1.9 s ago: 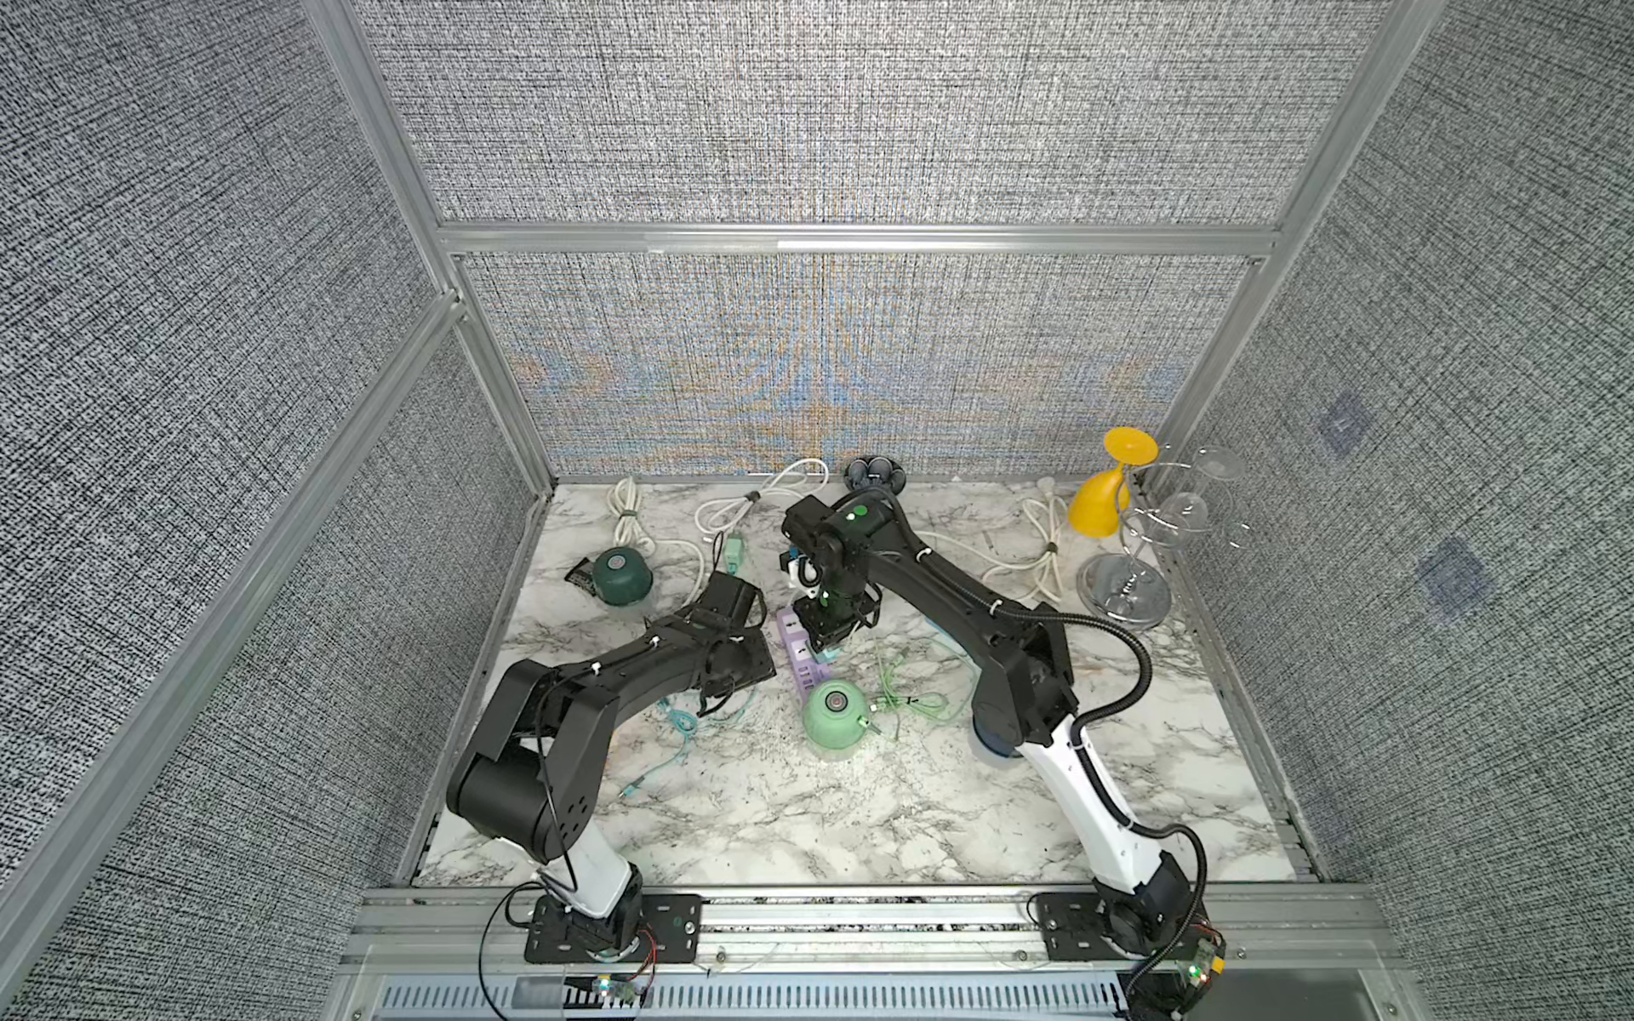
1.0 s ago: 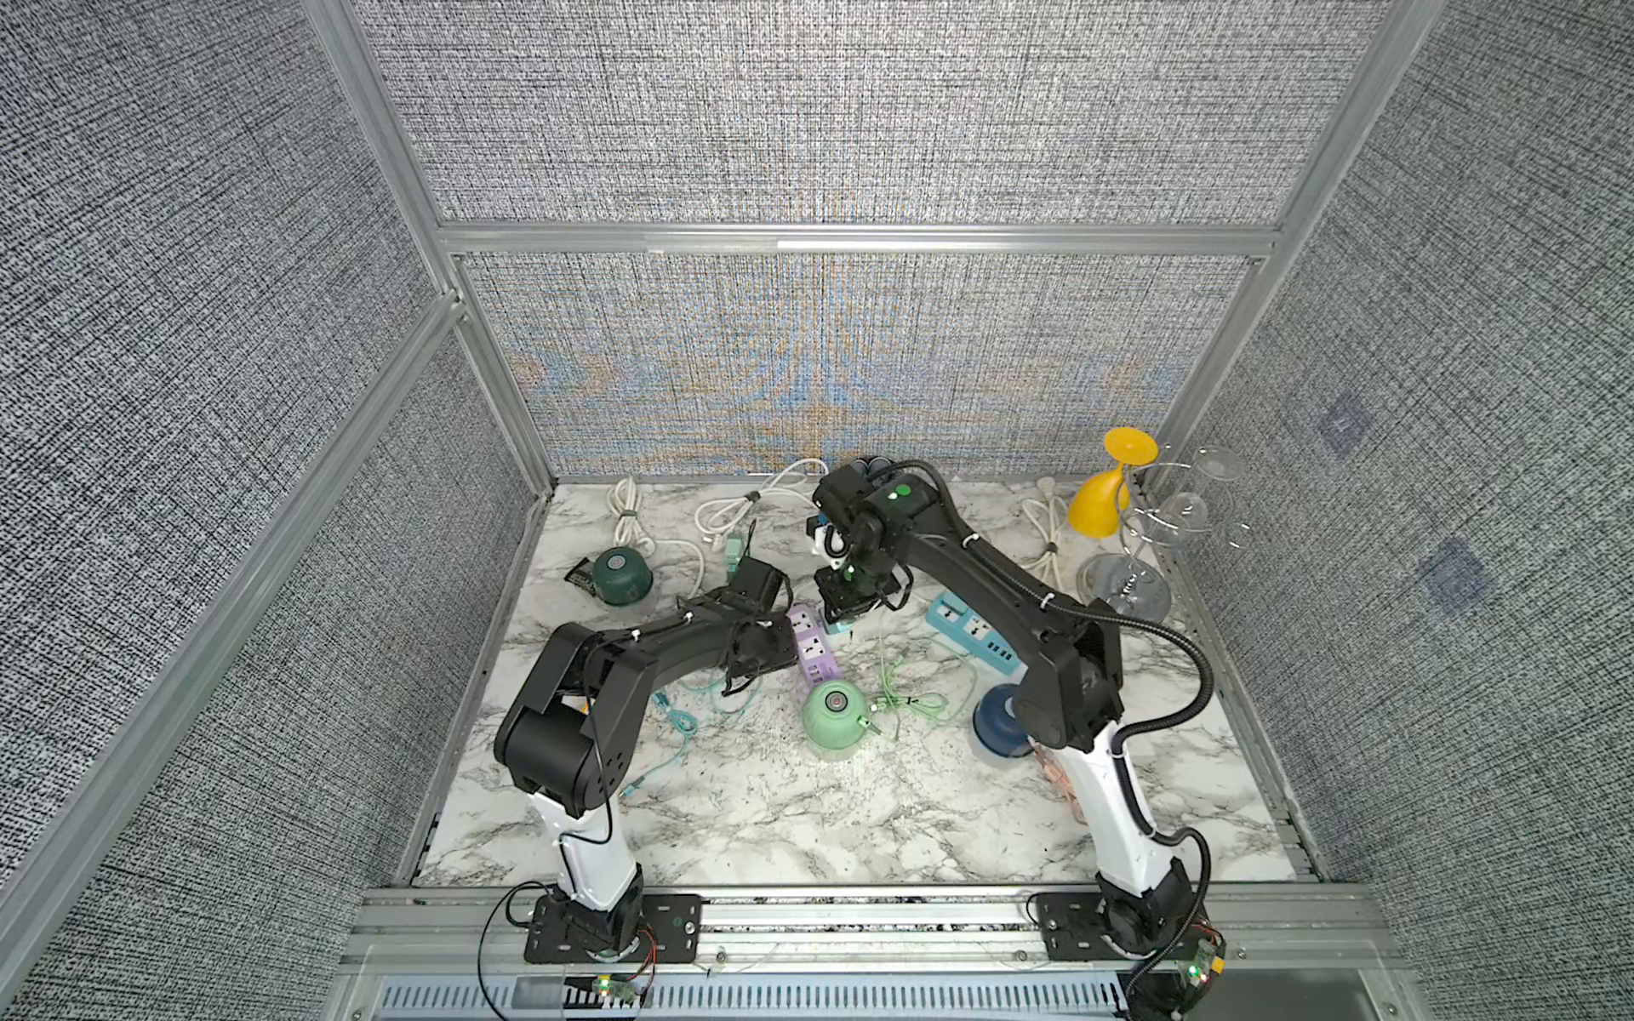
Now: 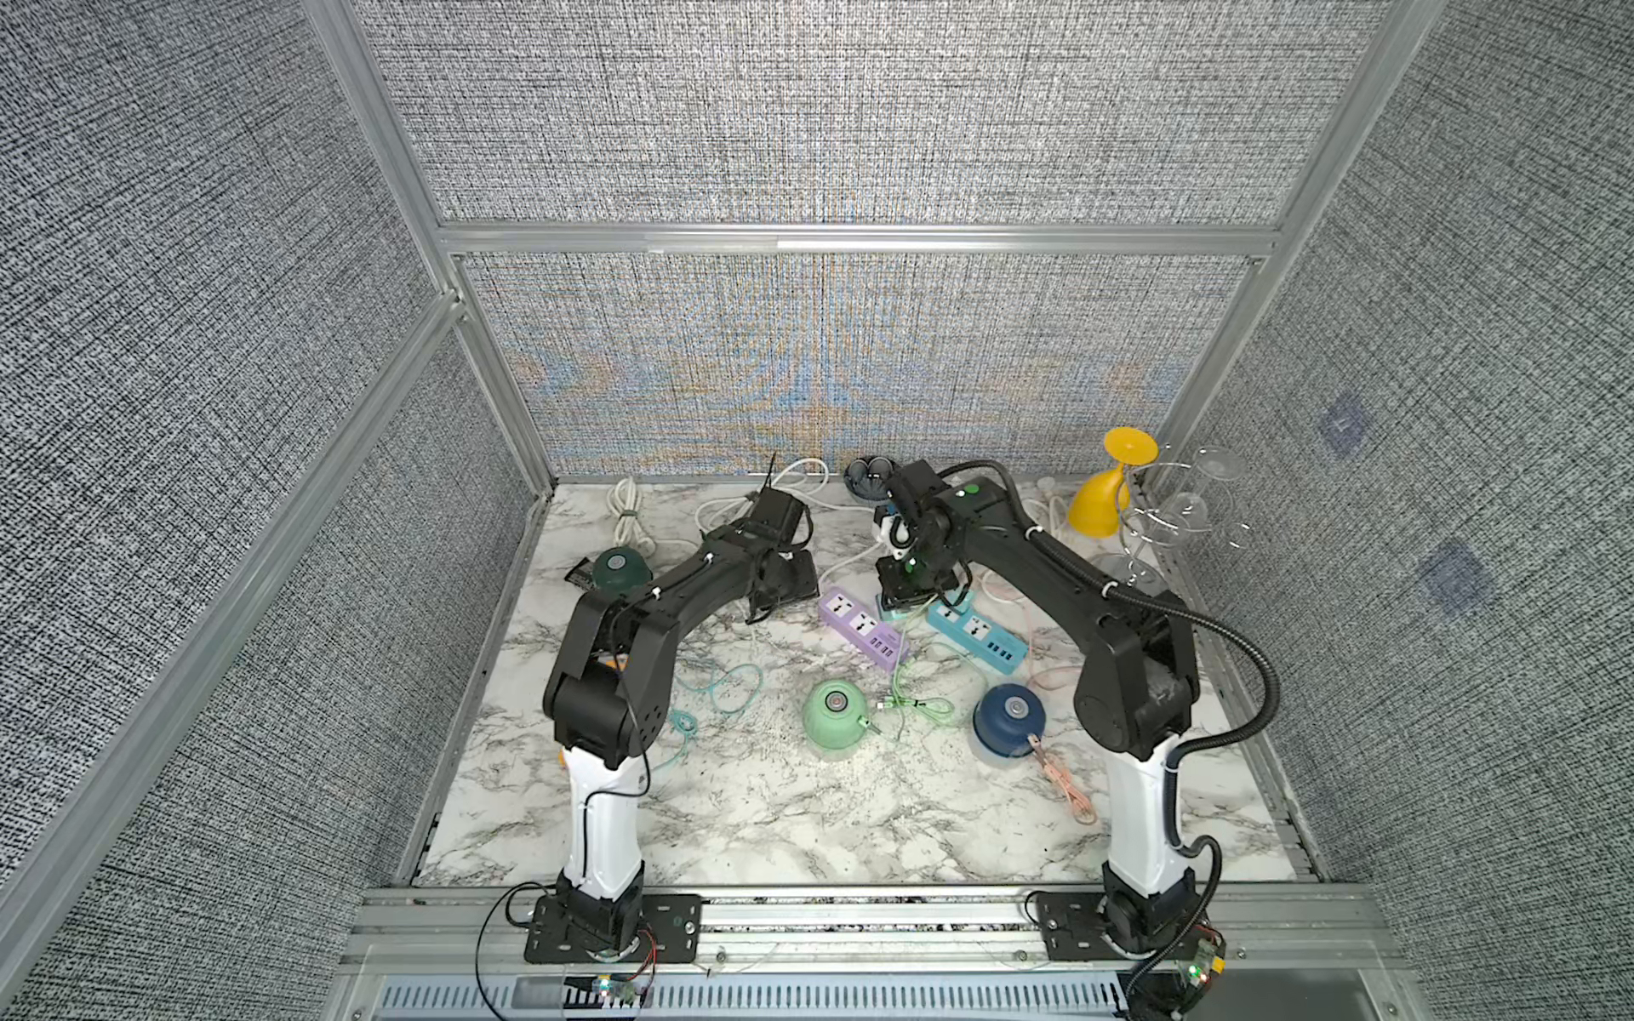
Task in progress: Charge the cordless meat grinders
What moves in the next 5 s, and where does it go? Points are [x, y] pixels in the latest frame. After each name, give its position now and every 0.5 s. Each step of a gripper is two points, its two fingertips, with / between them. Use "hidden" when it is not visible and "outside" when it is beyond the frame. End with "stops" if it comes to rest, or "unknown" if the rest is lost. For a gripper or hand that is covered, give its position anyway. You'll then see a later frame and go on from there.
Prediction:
purple power strip: [860, 628] [860, 630] [876, 658] [888, 678] stops
navy blue meat grinder: [1006, 722] [1006, 722] [1008, 723] [1039, 735] stops
teal plug adapter: [896, 618] [906, 628] [915, 640] [921, 661] [916, 663] [913, 659] stops
light green charging cable: [914, 702] [914, 702] [929, 729] [957, 750] stops
pink charging cable: [1062, 779] [1062, 779] [1065, 778] [1101, 773] [1103, 771] [1103, 771] hidden hidden hidden hidden hidden
robot's left gripper: [788, 595]/[816, 587] [815, 585]/[842, 581] [851, 608]/[873, 610] [863, 621]/[893, 621] [795, 576]/[837, 572] [784, 619]/[823, 614] [783, 625]/[821, 620] [782, 630]/[819, 625] [790, 637]/[821, 633] [789, 643]/[820, 639] [784, 627]/[819, 622]
robot's right gripper: [886, 606]/[899, 603] [896, 617]/[909, 614] [906, 627]/[919, 623] [911, 653]/[923, 649] [908, 656]/[920, 652] [900, 652]/[912, 646] [899, 657]/[911, 650] [896, 656]/[908, 649] stops

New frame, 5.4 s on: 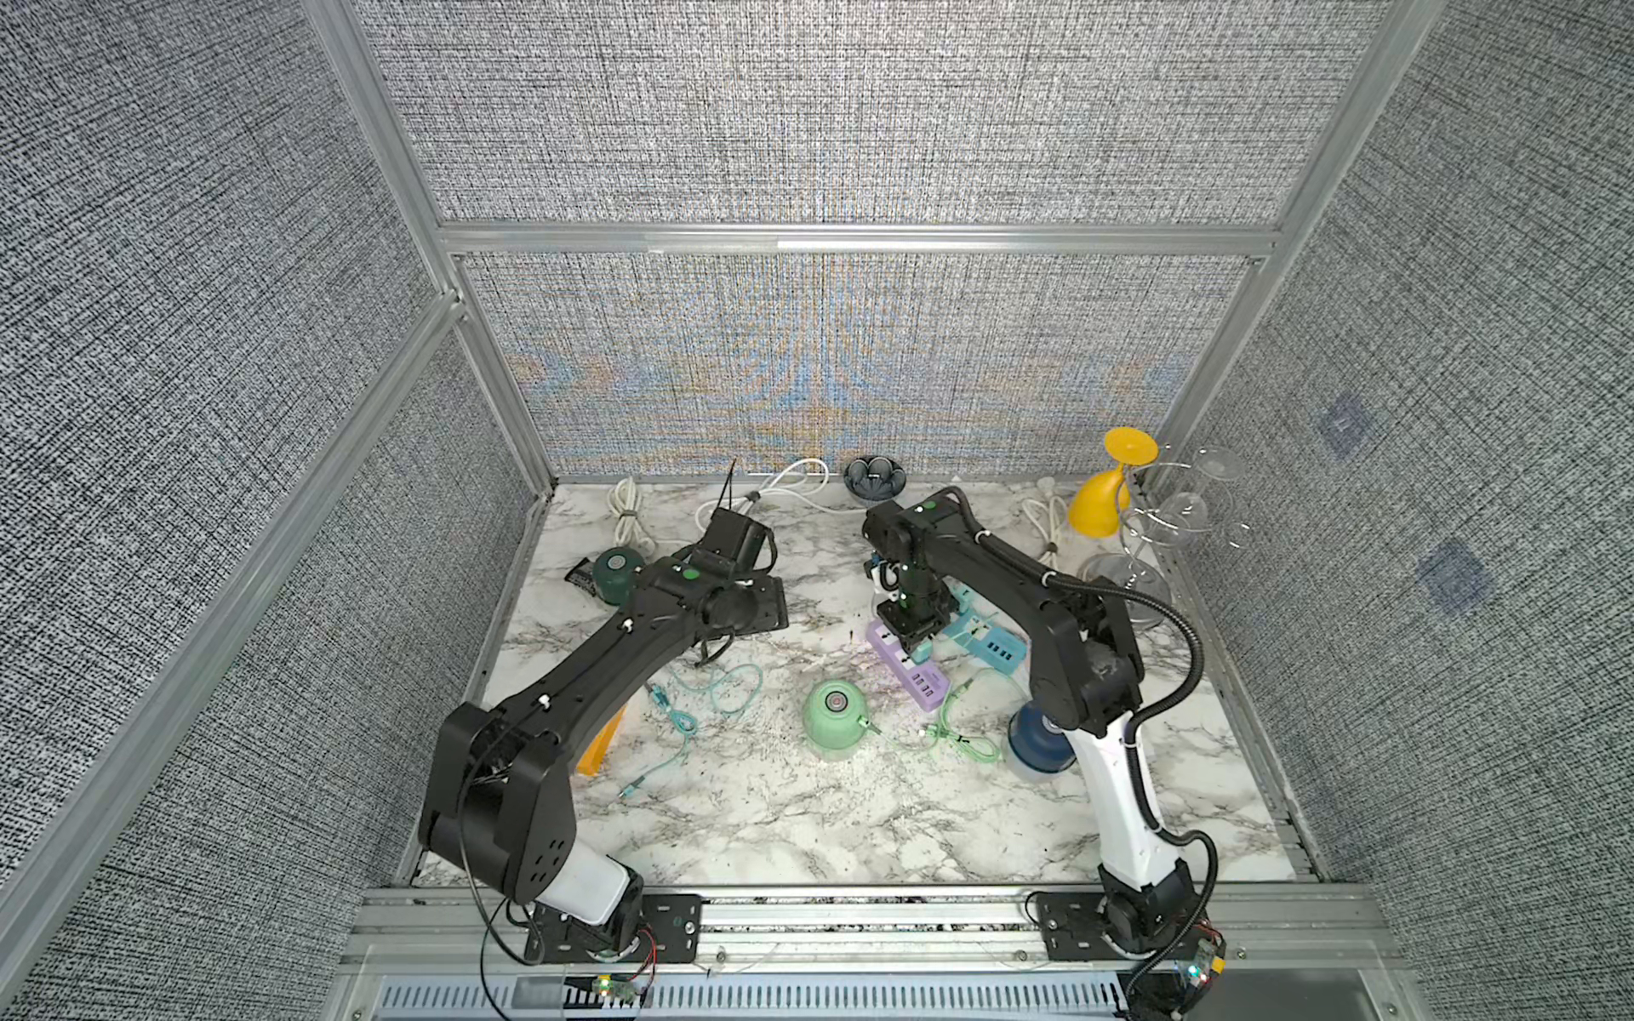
purple power strip: [904, 664] [942, 656] [906, 653] [906, 653] [906, 653] [906, 653] [906, 653] hidden hidden hidden hidden
light green meat grinder: [835, 717] [837, 720] [837, 720] [837, 720] [840, 722] [860, 713] [884, 703] stops
dark green meat grinder: [620, 574] [620, 574] hidden [620, 574] [620, 574] [621, 575] [622, 576] [624, 577] [627, 577] [634, 569] [684, 602]
teal plug adapter: [917, 651] [955, 641] [914, 636] [914, 636] [914, 636] [914, 636] hidden hidden hidden hidden hidden
robot's left gripper: [735, 616]/[780, 608] [670, 628]/[718, 609] [630, 631]/[679, 599] [578, 680]/[623, 636] [557, 668]/[600, 620] [552, 653]/[596, 606] [544, 611]/[598, 568] [589, 588]/[646, 563] [602, 598]/[659, 580] [609, 588]/[664, 572] [679, 640]/[741, 633]
robot's right gripper: [912, 650]/[924, 643] [948, 642]/[960, 635] [906, 622]/[930, 610] [827, 637]/[855, 615] [743, 764]/[768, 733] [776, 749]/[802, 721] [786, 733]/[818, 703] [767, 727]/[801, 693] [790, 727]/[824, 693] [798, 724]/[832, 690] [832, 727]/[868, 692]

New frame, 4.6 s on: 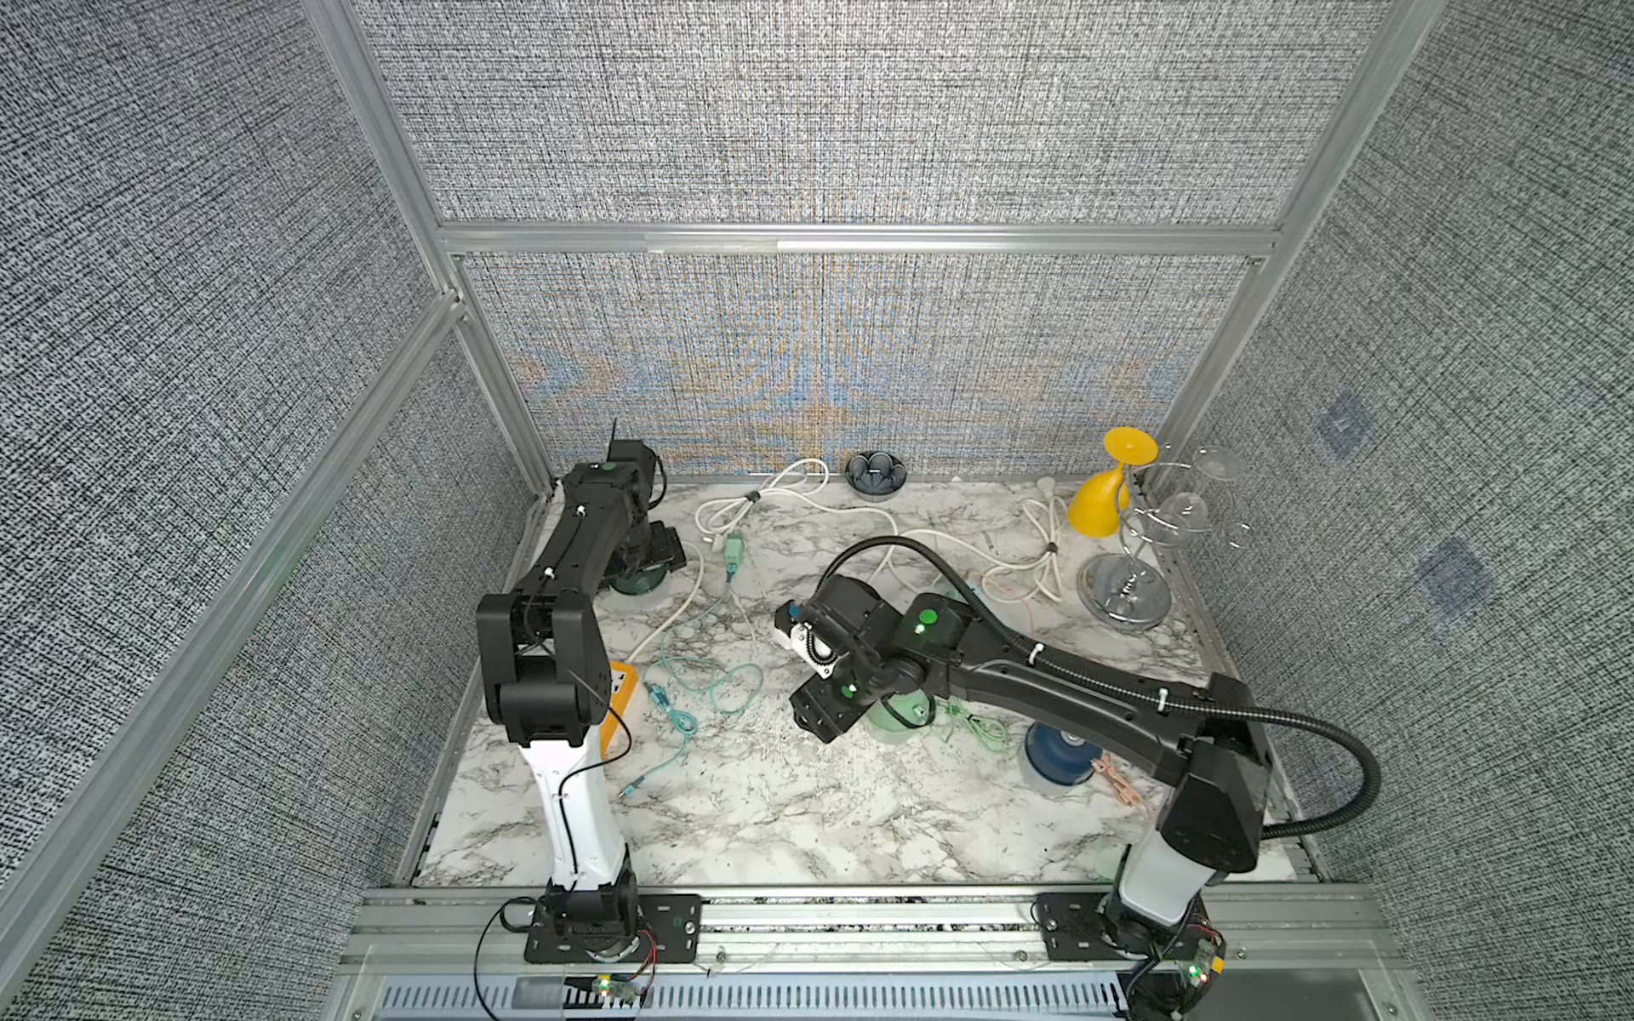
dark green meat grinder: [636, 567] [684, 602] hidden [792, 725] hidden [799, 717] stops
robot's left gripper: [612, 585]/[668, 570] [699, 664]/[762, 660] [753, 733]/[815, 729] [752, 751]/[820, 739] [799, 757]/[866, 734] [710, 752]/[759, 728] [639, 767]/[678, 736] [632, 772]/[670, 738] [681, 765]/[715, 741] [697, 766]/[719, 755] [701, 769]/[725, 758]
robot's right gripper: [800, 722]/[834, 688] [843, 731]/[879, 696] [882, 749]/[919, 714] [887, 752]/[924, 718] [893, 753]/[930, 718] [892, 738]/[918, 712] [875, 742]/[895, 722] [864, 747]/[883, 726] stops

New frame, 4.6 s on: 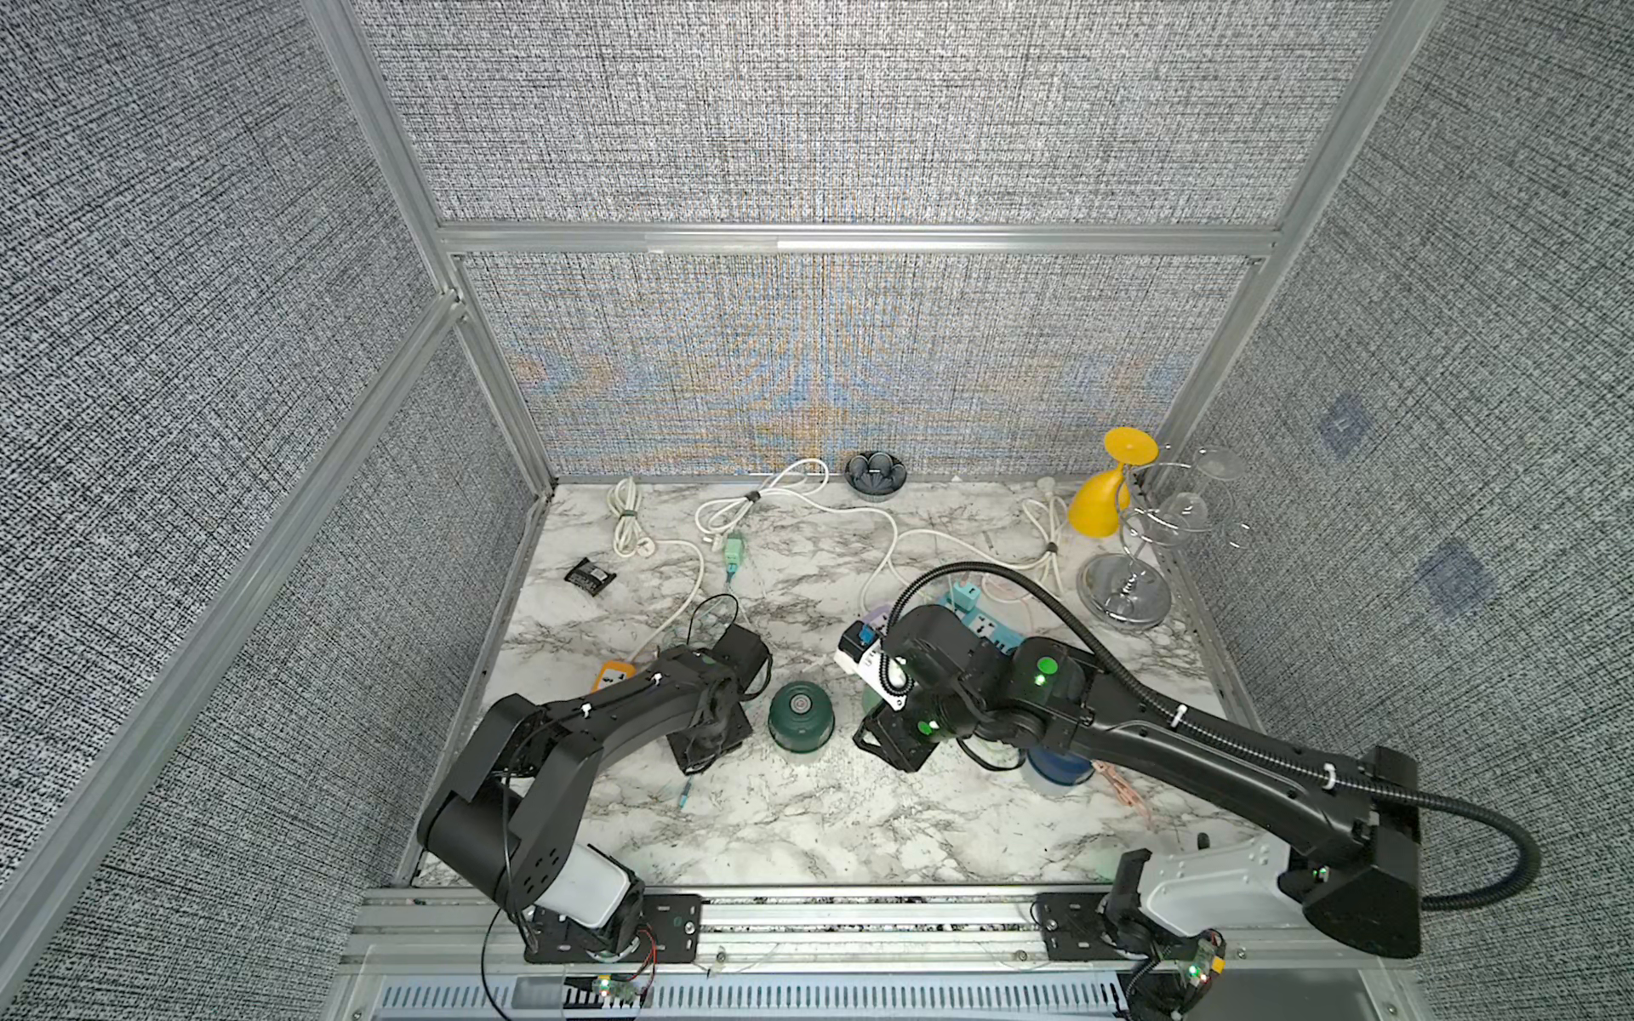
teal charging cable: [705, 733] [705, 738] [705, 744] [705, 747] [705, 743] [716, 723] [761, 664] [807, 651] [812, 643] [815, 635] [822, 622]
robot's left gripper: [702, 764]/[719, 756] [701, 778]/[725, 768] [689, 825]/[712, 815] [691, 819]/[712, 811] [694, 805]/[709, 799] [713, 767]/[716, 766] [782, 641]/[785, 640] [823, 645]/[825, 645] [824, 627]/[827, 626] [824, 626]/[826, 625] [800, 633]/[826, 625]
robot's right gripper: [857, 743]/[875, 722] [857, 739]/[875, 718] [853, 737]/[872, 716] [853, 738]/[872, 718] [850, 737]/[869, 716] [848, 731]/[867, 710] [830, 625]/[859, 611] [811, 600]/[825, 609] [817, 597]/[829, 608] [794, 592]/[804, 604] [801, 583]/[802, 583]

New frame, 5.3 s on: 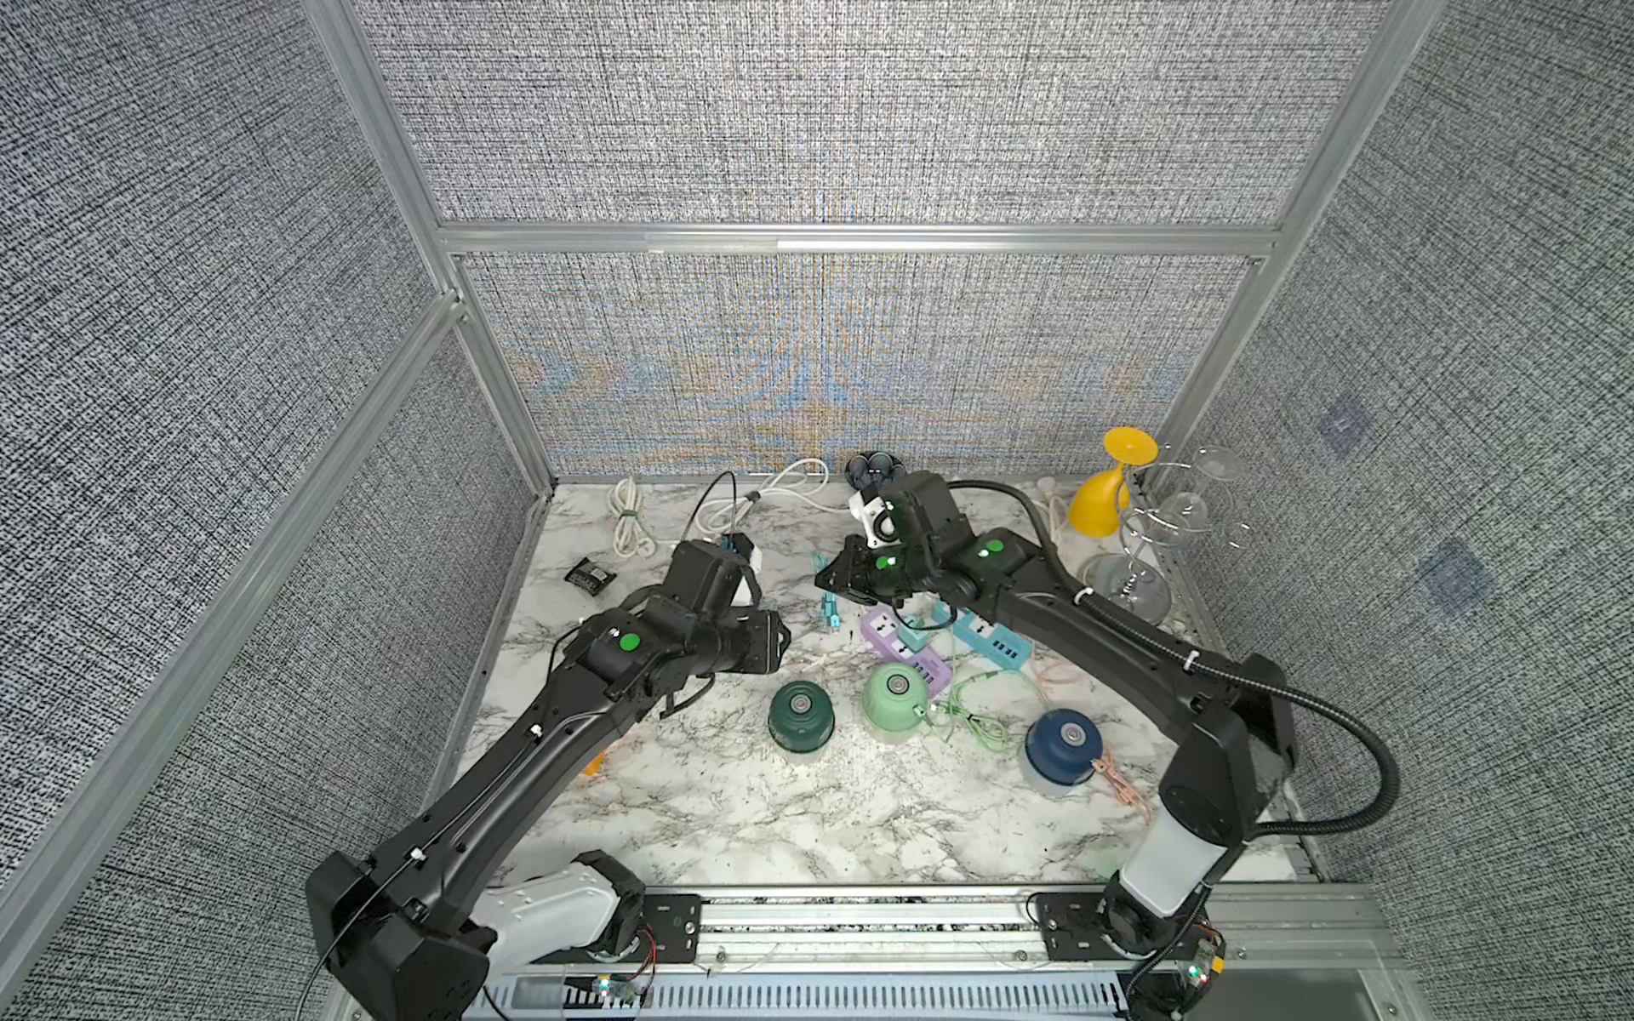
teal charging cable: [830, 610] [817, 605] hidden hidden [837, 633] [835, 625] [825, 602] [822, 626] [823, 672] [832, 687] [832, 690]
robot's left gripper: [756, 635]/[788, 636] [775, 615]/[812, 624] [800, 609]/[816, 614] [810, 614]/[815, 615] [822, 627]/[826, 627] [812, 609]/[814, 607] [803, 572]/[804, 570] [795, 612]/[796, 609] [794, 664]/[795, 661] [793, 672]/[794, 670] [782, 672]/[793, 656]
robot's right gripper: [817, 580]/[817, 580] [794, 577]/[795, 577] [796, 579]/[796, 579] [803, 582]/[804, 583] [814, 574]/[843, 587] [847, 578]/[859, 589] [814, 532]/[817, 553] [863, 622]/[883, 601] [825, 671]/[829, 631] [803, 676]/[801, 653] [803, 672]/[803, 670]

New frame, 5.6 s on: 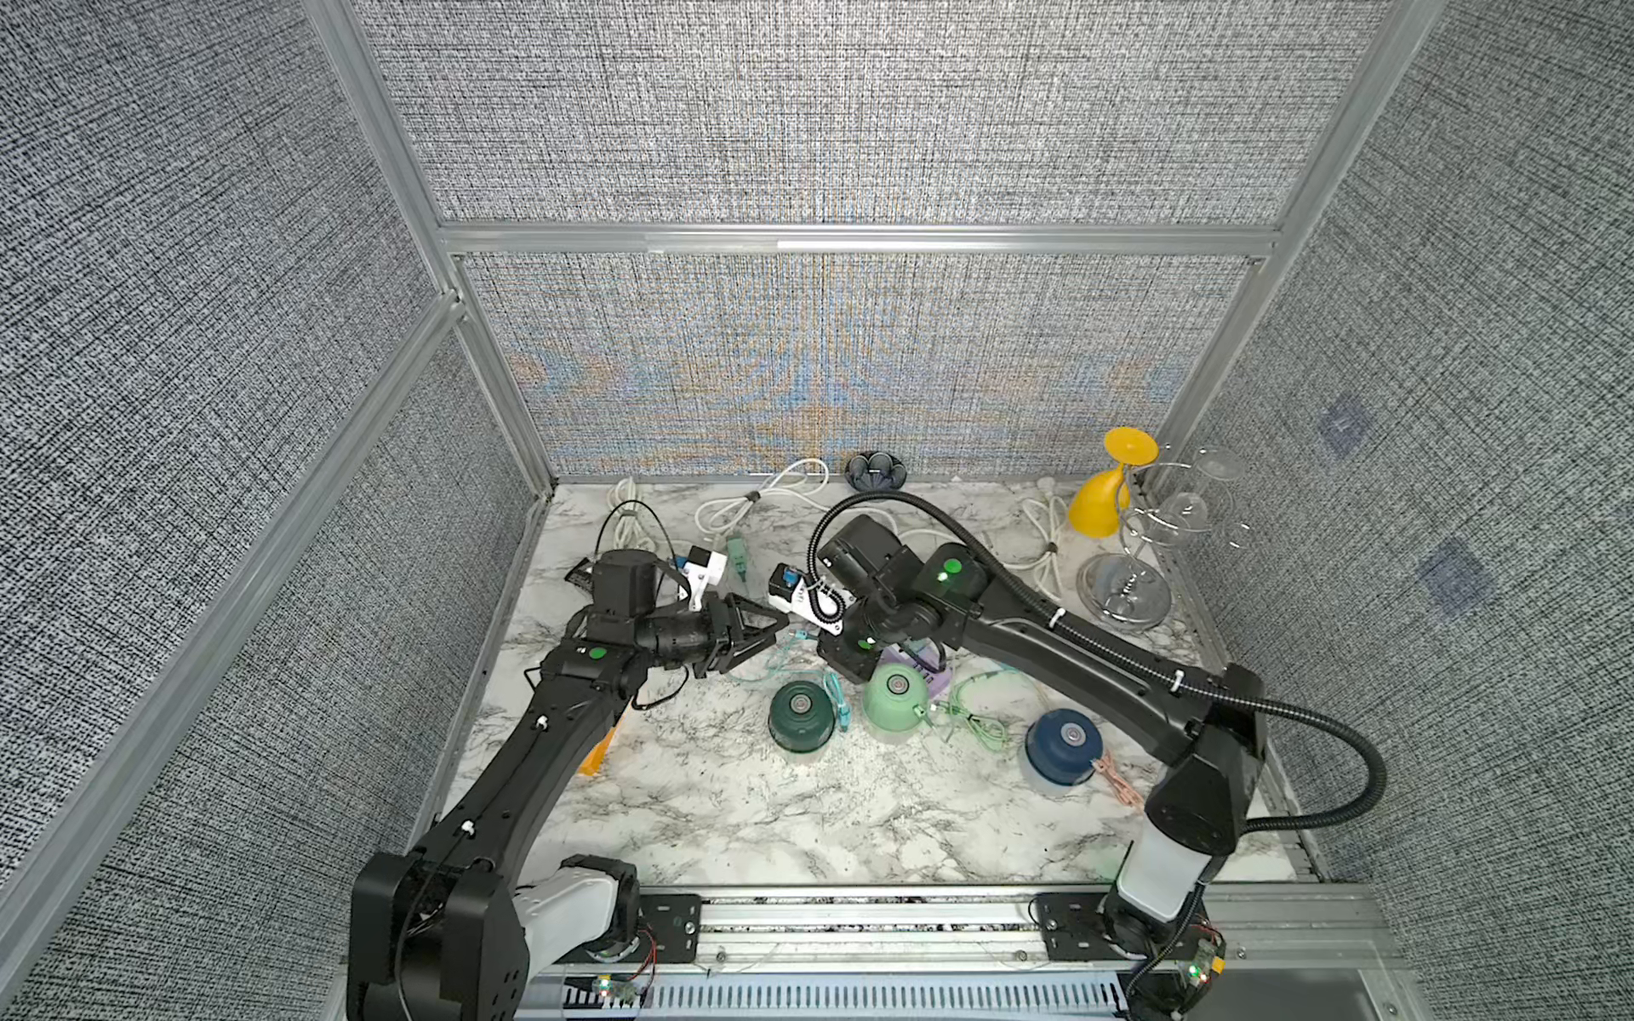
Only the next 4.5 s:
dark green meat grinder: [799, 717] [799, 717] [799, 717] [799, 717] [799, 717] [799, 717] [799, 717] [797, 717] [779, 720] [748, 730]
teal charging cable: [832, 694] [834, 695] [837, 696] [837, 697] [837, 698] [837, 699] [840, 701] [859, 743] [850, 740] [827, 727]
robot's left gripper: [775, 636]/[787, 620] [808, 629]/[814, 620] [812, 629]/[816, 624] [816, 632]/[817, 631] [817, 641]/[818, 639] [816, 644]/[817, 642] [804, 652]/[819, 632] [726, 704]/[754, 687] [688, 726]/[717, 705] [668, 744]/[702, 715]
robot's right gripper: [822, 649]/[823, 648] [824, 648]/[825, 647] [830, 649]/[830, 649] [827, 650]/[831, 645] [839, 665]/[851, 643] [819, 655]/[826, 641] [823, 652]/[823, 650] [847, 710]/[847, 708] [813, 692]/[814, 690] [763, 692]/[763, 690]

